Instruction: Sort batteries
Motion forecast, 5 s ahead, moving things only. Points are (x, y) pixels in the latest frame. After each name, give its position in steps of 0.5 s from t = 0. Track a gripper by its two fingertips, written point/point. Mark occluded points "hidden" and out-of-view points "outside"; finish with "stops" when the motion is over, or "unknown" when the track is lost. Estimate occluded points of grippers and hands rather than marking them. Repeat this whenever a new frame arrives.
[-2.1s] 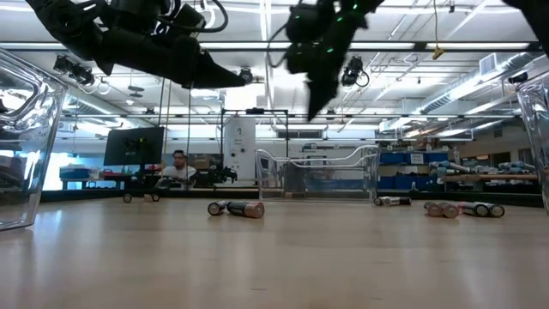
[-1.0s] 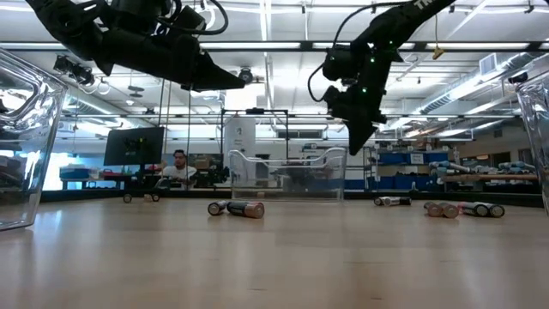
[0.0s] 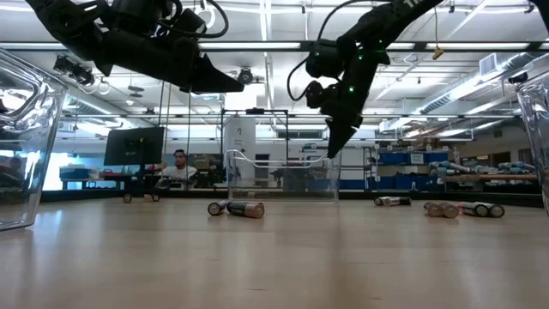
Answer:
black and silver battery: (397, 202) (397, 202) (397, 202) (397, 202) (397, 202) (397, 202) (403, 202) (415, 202) (429, 203) (435, 203) (448, 203)
robot's left gripper: (241, 88)/(241, 88) (238, 93)/(238, 93) (234, 92)/(234, 92) (234, 93)/(234, 93) (234, 90)/(234, 90) (234, 94)/(234, 94) stops
robot's right gripper: (328, 157)/(328, 157) (327, 149)/(327, 149) (349, 147)/(349, 147) (387, 141)/(387, 141) (389, 166)/(388, 166) (395, 193)/(390, 190) (397, 200)/(390, 194) (403, 209)/(396, 205) (431, 196)/(429, 194) (461, 214)/(460, 211) (436, 201)/(436, 200)

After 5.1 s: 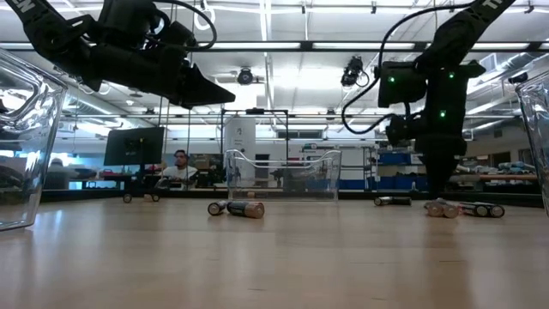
black and silver battery: (451, 203) (455, 203) (457, 203) (455, 202) (449, 199) (389, 130) (311, 44) (295, 18) (293, 12) stops
robot's left gripper: (233, 98)/(233, 97) (233, 98)/(233, 98) (233, 98)/(233, 98) (233, 98)/(233, 98) (233, 94)/(233, 94) (238, 67)/(238, 67) (248, 46)/(248, 42) (272, 42)/(271, 26) (273, 36)/(272, 16) (284, 30)/(282, 9) (300, 29)/(298, 6)
robot's right gripper: (433, 200)/(433, 199) (451, 201)/(451, 198) (445, 193)/(450, 188) (453, 210)/(456, 207) (440, 201)/(441, 200) (374, 122)/(374, 124) (299, 24)/(300, 28) (289, 6)/(289, 10) stops

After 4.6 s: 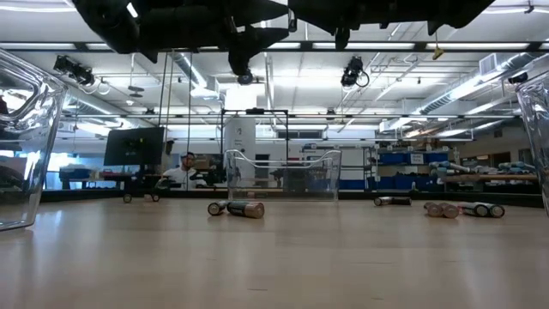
clear plastic bin: (27, 140) (27, 140) (27, 140) (27, 140) (27, 140) (27, 140) (27, 140) (27, 140) (20, 135) (13, 130) (22, 137)
black and silver battery: (293, 14) (293, 14) (293, 14) (293, 16) (293, 19) (282, 35) (178, 69) (67, 77) hidden hidden hidden
robot's left gripper: (286, 32)/(284, 11) (301, 29)/(299, 7) (300, 25)/(299, 14) (300, 23)/(299, 17) (300, 23)/(299, 18) (282, 53)/(281, 49) (153, 95)/(147, 92) (16, 99)/(3, 94) outside outside outside
robot's right gripper: (289, 6)/(289, 10) (289, 7)/(289, 11) (289, 8)/(289, 12) (289, 7)/(289, 12) outside (318, 17)/(318, 20) (310, 45)/(310, 46) (312, 51)/(312, 52) (312, 54)/(312, 54) (313, 61)/(313, 61) (314, 65)/(314, 65)

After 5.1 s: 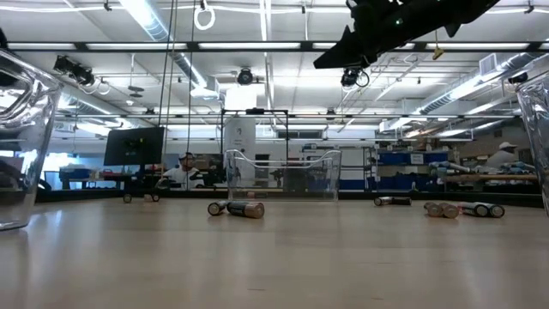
robot's left gripper: outside outside outside outside outside outside outside outside outside outside (147, 53)/(147, 53)
robot's right gripper: (314, 66)/(315, 66) (316, 71)/(316, 71) (317, 72)/(317, 72) (317, 72)/(317, 72) (317, 72)/(317, 72) (317, 72)/(317, 72) (317, 72)/(317, 72) (317, 72)/(317, 72) (317, 72)/(317, 72) (318, 75)/(318, 75) (320, 86)/(320, 86)

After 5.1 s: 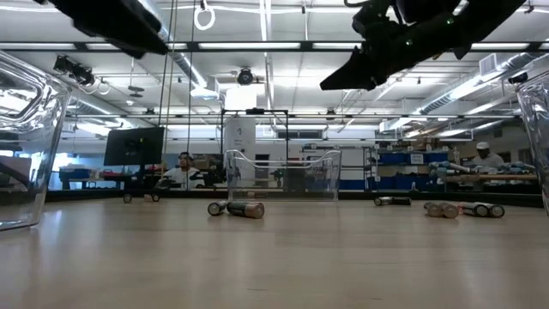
robot's left gripper: (169, 49)/(168, 49) (219, 61)/(219, 61) (237, 82)/(237, 81) (242, 84)/(242, 84) (246, 70)/(246, 70) (246, 75)/(246, 75) (244, 80)/(244, 80) (223, 80)/(223, 79) (223, 84)/(223, 83) stops
robot's right gripper: (321, 87)/(321, 87) (321, 107)/(321, 107) (316, 120)/(317, 120) (317, 121)/(317, 121) (319, 124)/(319, 124) (319, 123)/(319, 123) (312, 104)/(312, 105) (309, 99)/(310, 99) (309, 97)/(309, 98) (308, 91)/(308, 91) (304, 75)/(304, 76)

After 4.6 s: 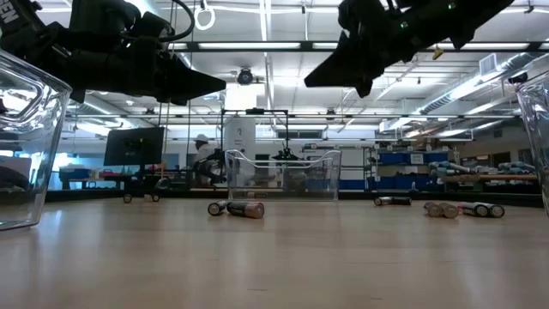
robot's right gripper: (305, 82)/(305, 83) (304, 74)/(305, 75) (307, 79)/(307, 80) (299, 118)/(299, 118) (300, 102)/(300, 103) (295, 103)/(296, 104) (287, 86)/(288, 88) (288, 89)/(290, 94) (285, 95)/(289, 103) (246, 167)/(254, 169) (233, 174)/(240, 176)

